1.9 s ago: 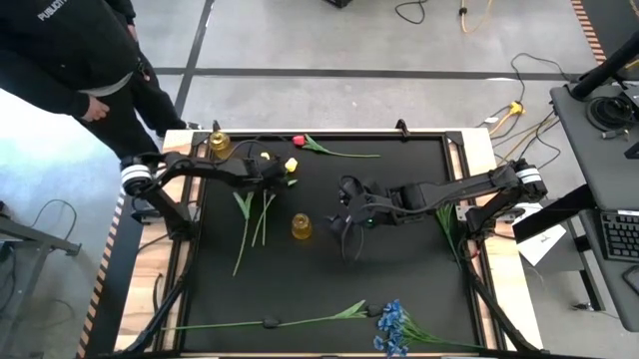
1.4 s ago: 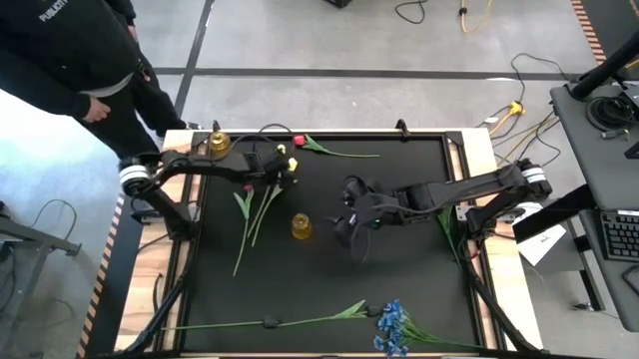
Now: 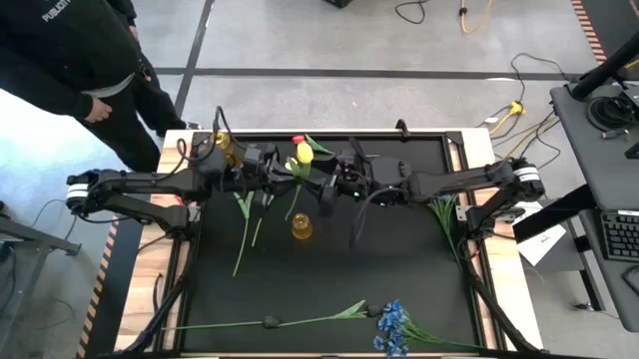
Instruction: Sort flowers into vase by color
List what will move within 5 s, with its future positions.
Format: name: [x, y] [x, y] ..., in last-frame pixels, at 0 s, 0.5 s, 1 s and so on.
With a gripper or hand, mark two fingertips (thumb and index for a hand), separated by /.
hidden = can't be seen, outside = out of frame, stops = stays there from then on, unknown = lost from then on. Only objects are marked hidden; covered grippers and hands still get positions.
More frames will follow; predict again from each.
yellow tulip: [299, 176] [301, 179] [304, 183] [304, 186] [296, 191] [304, 204] [322, 221] stops
yellow tulip: [275, 195] [275, 195] [275, 195] [275, 195] [275, 195] [275, 195] [275, 195] [276, 194] [281, 185] [291, 167] [298, 160]
left gripper: [300, 177]/[299, 182] [282, 178]/[281, 185] [265, 178]/[264, 189] [254, 179]/[252, 192] [265, 184]/[259, 195] [276, 183]/[267, 193] [286, 180]/[276, 188] [287, 179]/[280, 185] [288, 174]/[285, 178] [292, 161]/[290, 165] [297, 156]/[299, 160]
right gripper: [312, 163]/[303, 184] [310, 170]/[303, 186] [308, 178]/[304, 187] [306, 185]/[304, 189] [301, 191]/[299, 196] [304, 189]/[299, 201] [312, 183]/[302, 206] [325, 167]/[313, 194] [337, 156]/[325, 183] [347, 156]/[335, 182] [349, 156]/[336, 180]

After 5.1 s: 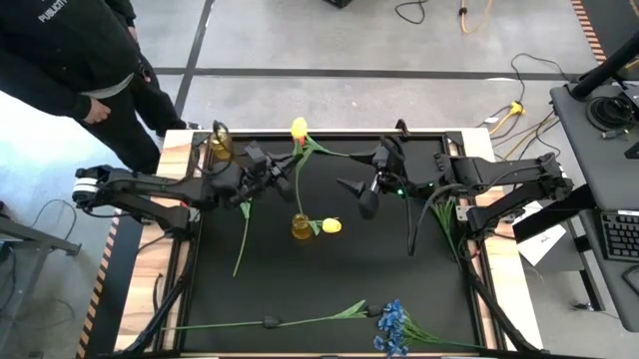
yellow tulip: [300, 160] [298, 163] [299, 171] [302, 177] stops
red tulip: [329, 149] [329, 149] [329, 149] [329, 149] [329, 149] [329, 149] [329, 149] [329, 149] [345, 153] [363, 167] [363, 169]
left gripper: [299, 156]/[301, 160] [297, 160]/[299, 164] [298, 170]/[300, 175] [293, 178]/[297, 187] [274, 179]/[279, 192] [253, 170]/[258, 183] [252, 166]/[256, 178] [255, 159]/[259, 169] [254, 157]/[258, 166] stops
right gripper: [348, 156]/[335, 179] [348, 156]/[335, 179] [348, 156]/[335, 179] [350, 158]/[337, 181] [350, 156]/[340, 176] [348, 147]/[353, 162] [340, 148]/[341, 162] [338, 150]/[338, 157] [353, 156]/[353, 161] [370, 164]/[367, 173] [349, 159]/[346, 169]
hand on the left: [110, 110]/[106, 118] [110, 111]/[106, 119] [111, 111]/[107, 119] [111, 111]/[107, 119] [112, 111]/[108, 119] [128, 98]/[123, 107] [160, 66]/[155, 75] [203, 33]/[198, 42] [221, 7]/[217, 13] outside outside

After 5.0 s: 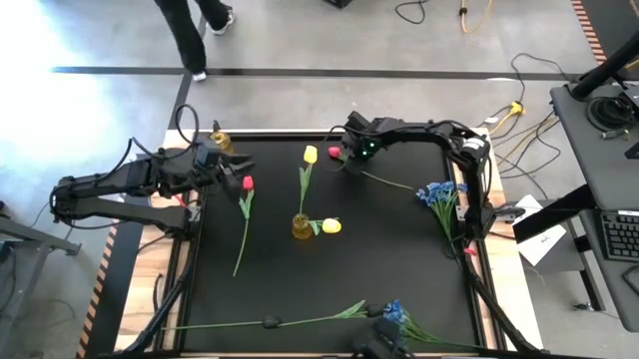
red tulip: [363, 169] [363, 162] [350, 126] [316, 134] [284, 171] [280, 178] [276, 184] [272, 191] [273, 190] [274, 189] [272, 194]
left gripper: [252, 155]/[256, 164] [251, 161]/[255, 170] [259, 191]/[261, 199] [257, 206]/[257, 214] [250, 213]/[251, 221] [251, 209]/[247, 217] [252, 205]/[244, 212] [253, 200]/[241, 207] [251, 201]/[243, 205] [250, 203]/[245, 205] [254, 211]/[250, 214]
right gripper: [349, 159]/[346, 169] [349, 158]/[347, 163] [341, 121]/[342, 125] [308, 137]/[308, 141] [279, 172]/[279, 176] [290, 174]/[289, 182] [301, 177]/[300, 189] [313, 179]/[310, 195] [325, 173]/[322, 189] [336, 169]/[332, 184] [338, 167]/[335, 183]

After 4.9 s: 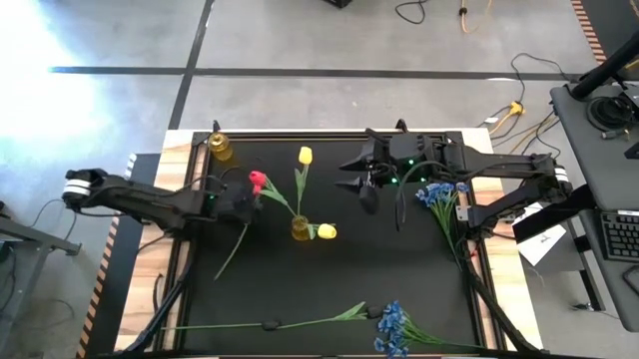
red tulip: [273, 191] [272, 204] [271, 203] [270, 202] [270, 201] [272, 200] [269, 201] stops
red tulip: [244, 225] [242, 240] [250, 232] [259, 223] [282, 199] [293, 199] [298, 200] [308, 202] [319, 203] [326, 204] [326, 204]
left gripper: [254, 207]/[250, 209] [257, 227]/[254, 231] [265, 222]/[263, 226] [274, 216]/[273, 220] [291, 198]/[290, 202] [300, 199]/[299, 203] [304, 199]/[303, 203] [284, 203]/[290, 213] [265, 206]/[277, 223] [242, 247]/[250, 269] [229, 310]/[224, 332]
right gripper: [338, 168]/[334, 183] [338, 166]/[335, 182] [338, 165]/[335, 181] [338, 165]/[335, 181] [338, 165]/[335, 181] [340, 167]/[337, 182] [341, 167]/[338, 182] [343, 165]/[340, 181] [345, 164]/[342, 181] [349, 161]/[346, 179] [361, 175]/[360, 195]

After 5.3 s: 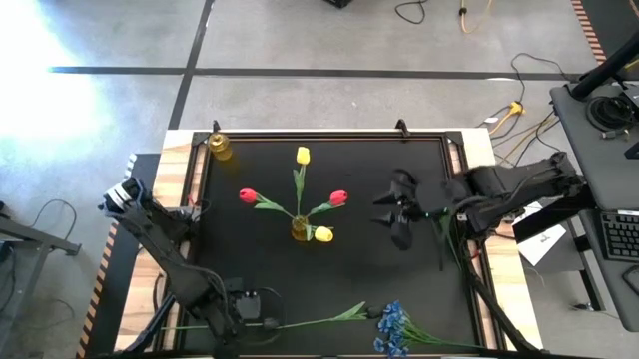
black tulip with bare stem: [228, 325] [233, 312] [239, 299] [247, 270] [252, 176] [224, 108] [224, 93] [212, 89] [210, 92] [215, 99] [220, 102]
left gripper: [234, 317]/[230, 339] [240, 306]/[237, 322] [246, 295]/[245, 306] [254, 265]/[253, 271] [255, 166]/[255, 171] [230, 99]/[230, 104] [232, 81]/[230, 85] [211, 78]/[213, 79] [206, 80]/[210, 80] [211, 86]/[216, 86] [212, 82]/[224, 80]
right gripper: [373, 201]/[371, 220] [379, 207]/[376, 225] [384, 212]/[381, 230] [390, 215]/[386, 233] [394, 208]/[390, 225] [397, 202]/[393, 220] [410, 179]/[407, 198] [416, 163]/[410, 180] [420, 150]/[411, 165] [422, 140]/[411, 152] [423, 139]/[411, 156]

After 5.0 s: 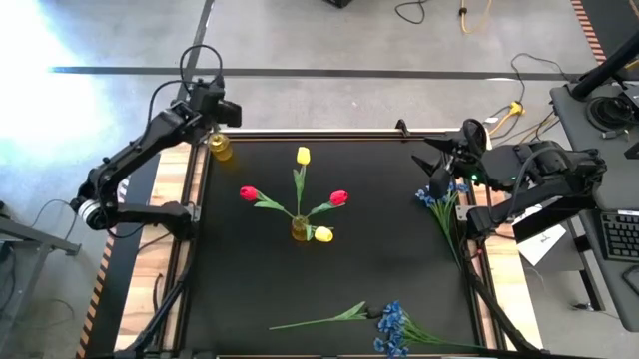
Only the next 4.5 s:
black tulip with green leaves: [334, 316] [334, 316] [334, 316] [334, 316] [334, 316] [334, 316] [334, 316] [333, 314] [327, 300] [315, 267]
left gripper: [212, 82]/[224, 80] [194, 90]/[216, 102] [215, 187]/[220, 205] [235, 285]/[224, 308] [263, 306]/[251, 329] [291, 308]/[283, 329] [320, 310]/[316, 329] [326, 312]/[324, 324] [321, 300]/[320, 306] [308, 265]/[307, 270]
right gripper: [423, 139]/[411, 156] [426, 138]/[410, 158] [413, 145]/[398, 166] [399, 153]/[386, 175] [397, 189]/[384, 211] [397, 232]/[385, 254] [397, 276]/[385, 297] [395, 285]/[383, 307] [390, 280]/[381, 305] [382, 263]/[379, 296]

